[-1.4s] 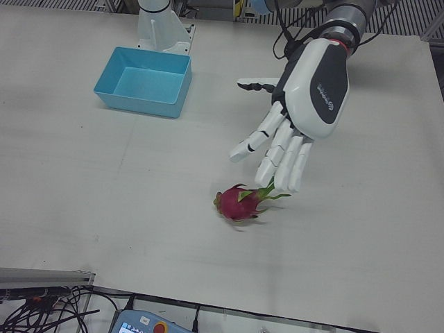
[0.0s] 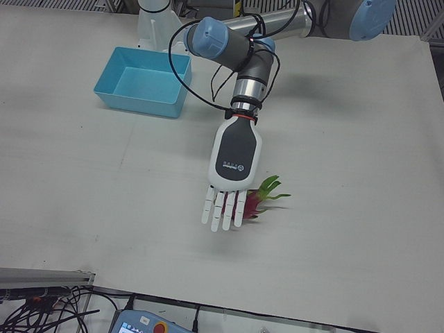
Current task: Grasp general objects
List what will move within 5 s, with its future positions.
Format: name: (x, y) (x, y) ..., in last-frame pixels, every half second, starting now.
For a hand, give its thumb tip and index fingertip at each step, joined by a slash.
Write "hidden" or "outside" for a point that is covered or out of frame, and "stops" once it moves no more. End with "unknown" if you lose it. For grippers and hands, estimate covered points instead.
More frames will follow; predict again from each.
white five-fingered robot hand: (222, 171)/(205, 221) (221, 154)/(205, 217) (220, 145)/(204, 215) (218, 158)/(201, 218) (217, 171)/(199, 221) (224, 179)/(212, 225) (233, 187)/(225, 229) (235, 190)/(231, 230) (236, 190)/(232, 229) (235, 189)/(232, 228) (232, 185)/(231, 224)

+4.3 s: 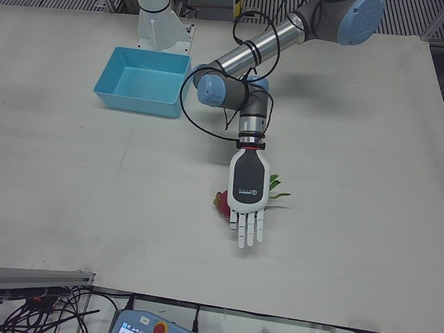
pink dragon fruit: (241, 203) (236, 200) (232, 196) (211, 181) (177, 159) (142, 135) (127, 105) (124, 86) (127, 72) (129, 59) (136, 67)
white five-fingered robot hand: (236, 191)/(233, 229) (233, 187)/(231, 226) (230, 183)/(229, 222) (209, 164)/(210, 211) (176, 141)/(173, 188) (143, 119)/(133, 161) (130, 90)/(111, 126) (127, 74)/(104, 104) (127, 63)/(103, 89) (127, 52)/(102, 73) (126, 56)/(102, 74)

